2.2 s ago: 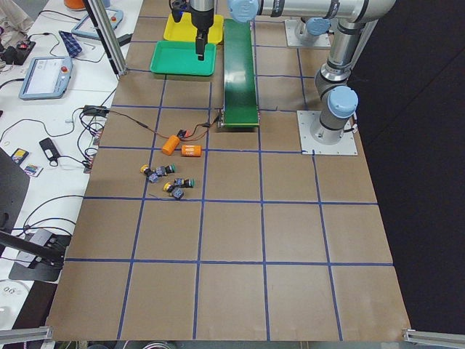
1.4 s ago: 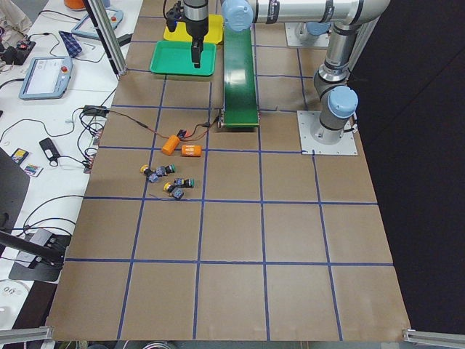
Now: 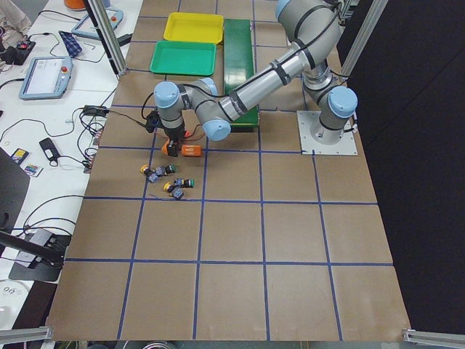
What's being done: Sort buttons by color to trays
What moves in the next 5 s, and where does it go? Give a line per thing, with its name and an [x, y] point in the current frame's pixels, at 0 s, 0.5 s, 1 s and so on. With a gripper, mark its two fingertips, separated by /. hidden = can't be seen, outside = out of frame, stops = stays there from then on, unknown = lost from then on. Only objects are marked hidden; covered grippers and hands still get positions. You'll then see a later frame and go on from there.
orange cylinder with white print: [191, 151] [191, 150] [192, 148] [199, 128] [217, 111] [235, 95] [235, 97] [235, 99] [240, 95] [246, 90] [242, 89]
robot's left gripper: [177, 155]/[182, 138] [181, 157]/[187, 141] [188, 154]/[192, 143] [192, 135]/[196, 126] [214, 102]/[222, 95] [229, 96]/[238, 92] [229, 96]/[238, 93] [229, 96]/[239, 92] [214, 91]/[232, 86] [165, 106]/[186, 103] [147, 150]/[167, 142]

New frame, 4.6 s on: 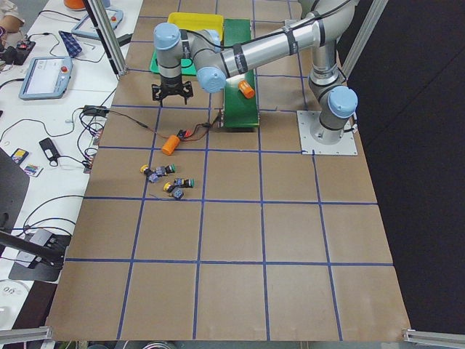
orange cylinder with white print: [246, 89] [241, 89] [237, 88] [239, 84] [241, 81] [241, 78] [240, 76] [239, 73] hidden hidden hidden
green push button: [184, 182] [184, 182] [184, 182] [184, 182] [184, 182] [184, 180] [185, 176] [187, 169] [208, 128] [226, 93] [234, 94]
robot's left gripper: [160, 109]/[181, 106] [148, 155]/[168, 146] [158, 181]/[171, 164] [173, 190]/[178, 171] [182, 191]/[185, 172] [187, 189]/[188, 171] [188, 189]/[188, 175] [189, 175]/[189, 168] [204, 125]/[203, 119] [231, 96]/[231, 91] [244, 97]/[245, 92]

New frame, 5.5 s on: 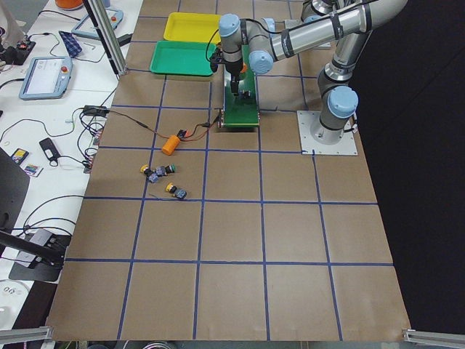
orange cylinder with white print: [240, 64] [239, 62] [239, 59] [239, 57] [239, 55] [238, 53] [238, 51] [238, 49] [238, 47] [238, 45] hidden
green push button: [242, 95] hidden hidden hidden hidden [243, 81] [243, 79] [242, 76] [242, 74] [242, 73] hidden
yellow push button: [176, 191] [176, 191] [176, 191] [175, 192] [175, 193] [174, 194] [181, 177] [197, 147] [217, 113] [235, 85] [239, 91]
robot's left gripper: [237, 96]/[238, 84] [218, 100]/[221, 84] [191, 143]/[198, 127] [167, 185]/[179, 170] [168, 203]/[180, 187] [171, 204]/[181, 190] [181, 186]/[185, 179] [194, 134]/[197, 126] [224, 95]/[225, 88] [237, 90]/[237, 84] [240, 93]/[240, 85]

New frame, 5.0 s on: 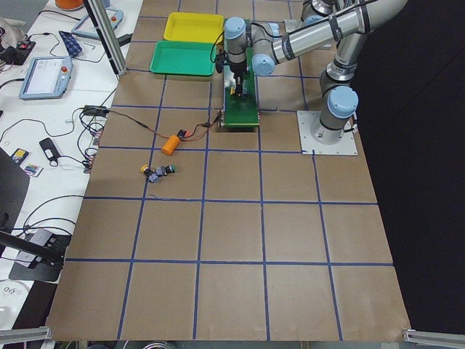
orange cylinder with white print: hidden hidden hidden [238, 37] [238, 35] [238, 33] [238, 31] [238, 29] hidden hidden [238, 25]
plain orange cylinder: [171, 145] [171, 145] [171, 145] [171, 145] [171, 145] [170, 145] [170, 143] [180, 126] [227, 91] [235, 94] [240, 96]
yellow push button: [239, 91] [239, 89] [238, 87] [238, 85] hidden hidden [238, 77] [238, 74] hidden hidden hidden
robot's left gripper: [241, 93]/[241, 86] [223, 93]/[224, 78] [175, 116]/[188, 101] [145, 131]/[165, 125] [155, 141]/[174, 137] [164, 151]/[181, 146] [166, 146]/[177, 142] [188, 118]/[197, 111] [226, 98]/[235, 91] [236, 100]/[245, 94] [229, 99]/[244, 89]
robot's right gripper: outside outside outside outside outside [242, 6]/outside [240, 9]/[243, 1] [239, 15]/[241, 7] [237, 30]/[239, 21] [234, 43]/[237, 34] [235, 47]/[238, 39]

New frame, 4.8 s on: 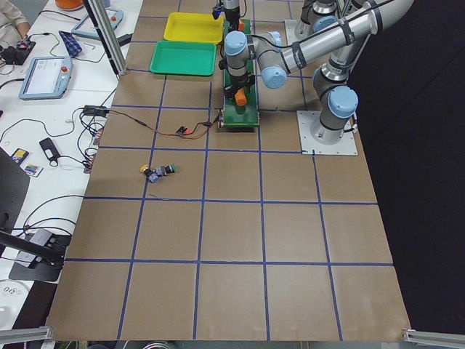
orange cylinder with white print: [238, 25] hidden hidden hidden [230, 17] hidden hidden hidden hidden hidden [222, 10]
plain orange cylinder: [240, 97] [240, 94] [240, 91] [240, 88] [240, 85] hidden hidden hidden hidden hidden hidden
green push button: hidden hidden hidden hidden [193, 42] [190, 46] [187, 51] [184, 55] [184, 55] [184, 55] hidden
yellow push button: hidden hidden hidden hidden [238, 58] hidden hidden hidden hidden hidden [206, 12]
green push button: [165, 170] [165, 170] [165, 170] [165, 170] [165, 170] [178, 153] [194, 134] [210, 115] [222, 106] [235, 97] [239, 92]
robot's left gripper: [234, 101]/[247, 93] [216, 98]/[229, 85] [189, 130]/[197, 112] [168, 159]/[172, 140] [165, 175]/[167, 158] [168, 177]/[170, 165] [184, 154]/[185, 146] [212, 119]/[212, 112] [233, 105]/[233, 99] [239, 99]/[239, 92] [221, 102]/[222, 87]
robot's right gripper: [235, 46]/[238, 37] [239, 50]/[242, 42] [236, 44]/[237, 41] [212, 35]/[214, 32] [186, 49]/[188, 46] [190, 42]/[195, 34] [223, 32]/[228, 22] [231, 47]/[235, 38] [235, 55]/[238, 46] [235, 51]/[236, 47] [214, 27]/[216, 23]

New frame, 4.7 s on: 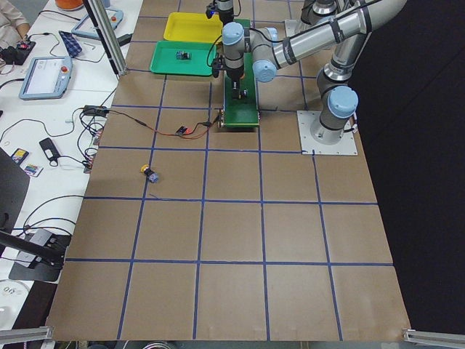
yellow push button: hidden [206, 12] [203, 18] [200, 24] [196, 30] hidden hidden hidden hidden [195, 31] [195, 31]
green push button: [240, 93] [239, 91] [239, 89] [239, 86] [239, 83] [239, 81] [239, 79] [238, 77] hidden hidden hidden
yellow push button: [149, 174] [149, 174] [149, 174] [149, 174] [149, 174] [167, 146] [187, 113] [206, 92] [222, 91] [232, 89] [233, 85]
robot's left gripper: [236, 99]/[237, 89] [205, 109]/[207, 92] [158, 150]/[169, 135] [138, 179]/[153, 165] [151, 181]/[162, 169] [167, 157]/[168, 156] [193, 115]/[193, 113] [221, 92]/[221, 91] [231, 97]/[231, 96] [236, 98]/[236, 91] [237, 91]/[236, 77]
robot's right gripper: [229, 44]/[231, 40] [206, 18]/[208, 15] [194, 22]/[195, 18] [195, 21]/[200, 12] outside outside outside [235, 3]/outside [238, 9]/[240, 0] stops

